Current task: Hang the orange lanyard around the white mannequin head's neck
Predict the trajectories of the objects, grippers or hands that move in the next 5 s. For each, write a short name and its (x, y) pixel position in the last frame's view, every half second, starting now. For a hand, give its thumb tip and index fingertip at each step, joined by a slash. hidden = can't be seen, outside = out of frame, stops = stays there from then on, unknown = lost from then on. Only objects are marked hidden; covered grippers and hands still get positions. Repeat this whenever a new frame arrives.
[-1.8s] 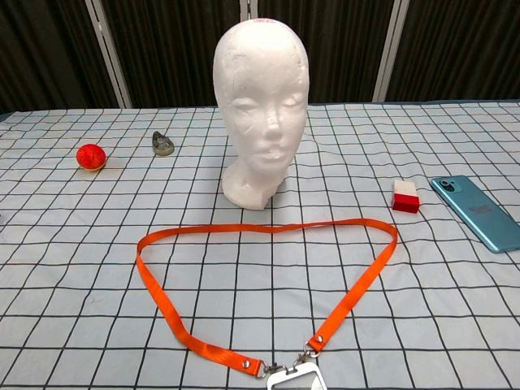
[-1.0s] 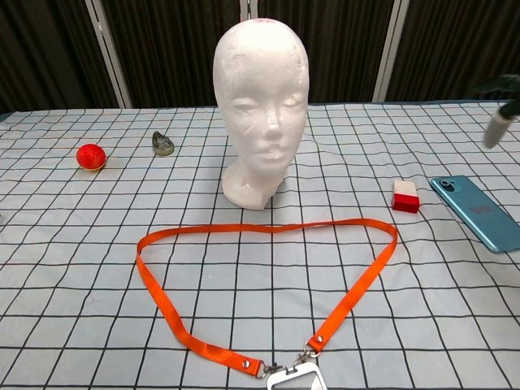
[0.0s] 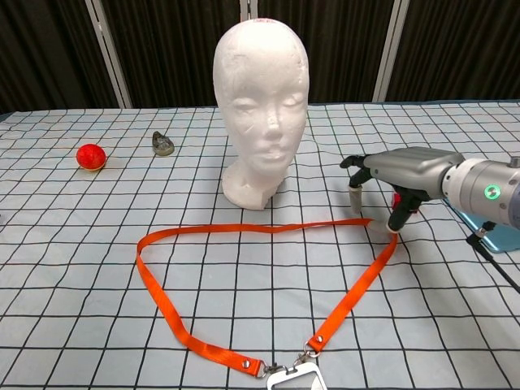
orange lanyard with badge holder: (267, 299) (267, 299) (268, 299) (269, 297) (269, 296) (269, 296) (269, 297) (268, 299) (267, 295) (261, 262) (254, 210)
left robot hand: outside outside outside (0, 183)/(3, 143) (97, 197)/(108, 175) (153, 213)/(165, 201) (167, 229)/(177, 220) (169, 237)/(174, 232) (166, 226)/(169, 221) (135, 156)/(139, 151) (126, 77)/(128, 71)
right robot hand: (368, 224)/(357, 214) (368, 226)/(361, 218) (368, 226)/(365, 221) (369, 225)/(366, 219) (366, 221)/(362, 216) (366, 220)/(362, 216) (365, 223)/(361, 218) (363, 226)/(359, 221) (362, 222)/(358, 217) (358, 161)/(354, 155) (346, 78)/(342, 70)

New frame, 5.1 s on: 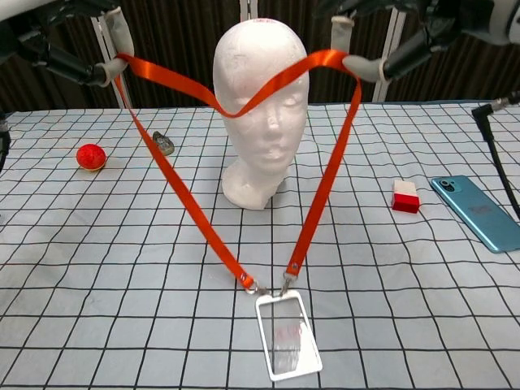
orange lanyard with badge holder: (252, 199) (253, 130) (256, 118) (259, 130) (266, 188) (266, 188) (266, 188) (266, 188) (266, 188) (266, 188) (266, 195)
left robot hand: (126, 62)/(128, 55) (133, 21)/(134, 13) (144, 15)/(143, 8) (150, 43)/(149, 36) (168, 71)/(159, 17) (127, 65)/(118, 0) (24, 98)/(32, 9) outside outside outside outside
right robot hand: (344, 61)/(340, 52) (344, 0)/(340, 0) (351, 4)/(347, 3) (349, 24)/(349, 18) (340, 62)/(341, 0) (373, 26)/(370, 0) (484, 38)/(424, 38) (429, 149)/(368, 161) (339, 204)/(289, 213) (337, 224)/(289, 234) (342, 241)/(292, 255)

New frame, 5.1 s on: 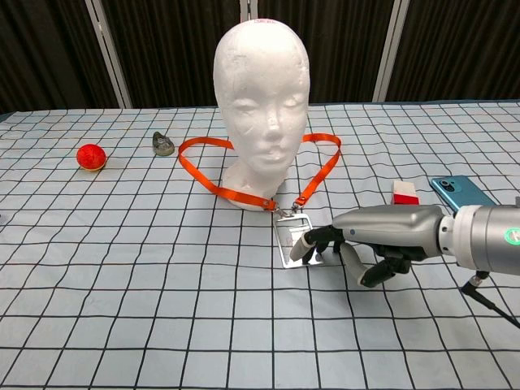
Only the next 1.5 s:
orange lanyard with badge holder: (266, 197) (266, 217) (268, 229) (268, 229)
right robot hand: (343, 245)/(292, 259) (347, 273)/(291, 292) (362, 305)/(299, 328) (376, 325)/(301, 350)

